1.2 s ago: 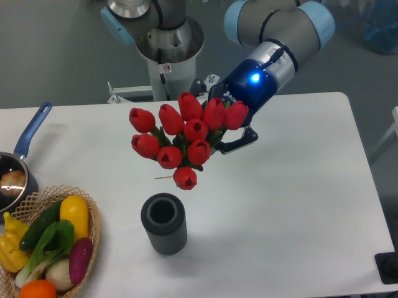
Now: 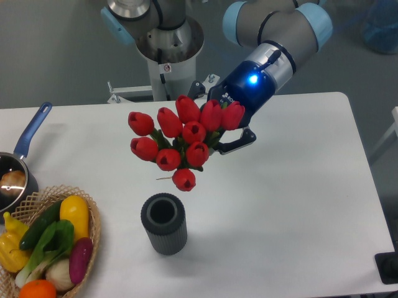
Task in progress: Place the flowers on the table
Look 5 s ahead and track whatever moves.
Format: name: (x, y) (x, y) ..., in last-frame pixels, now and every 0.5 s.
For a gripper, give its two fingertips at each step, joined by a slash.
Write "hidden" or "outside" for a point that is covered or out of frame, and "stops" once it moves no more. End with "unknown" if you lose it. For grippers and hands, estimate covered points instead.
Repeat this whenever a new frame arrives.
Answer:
red tulip bouquet: (185, 140) (191, 145) (209, 157) (228, 169) (244, 177) (256, 182) (253, 185) (242, 190) (231, 194) (227, 196) (224, 198)
gripper: (192, 161)/(174, 144) (199, 165)/(182, 150) (216, 167)/(199, 153) (237, 183)/(220, 171) (262, 184)/(245, 176) (272, 182)/(256, 176) (272, 178)/(256, 173) (258, 182)/(243, 177) (246, 185)/(233, 178) (242, 186)/(229, 180) (240, 188)/(227, 181)

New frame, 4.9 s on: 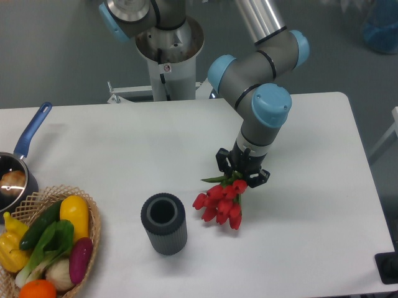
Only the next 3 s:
gripper: (241, 188)/(228, 181) (240, 190)/(227, 182) (239, 191)/(227, 184) (244, 193)/(226, 183) (261, 191)/(230, 176) (274, 188)/(239, 174) (262, 183)/(223, 167)

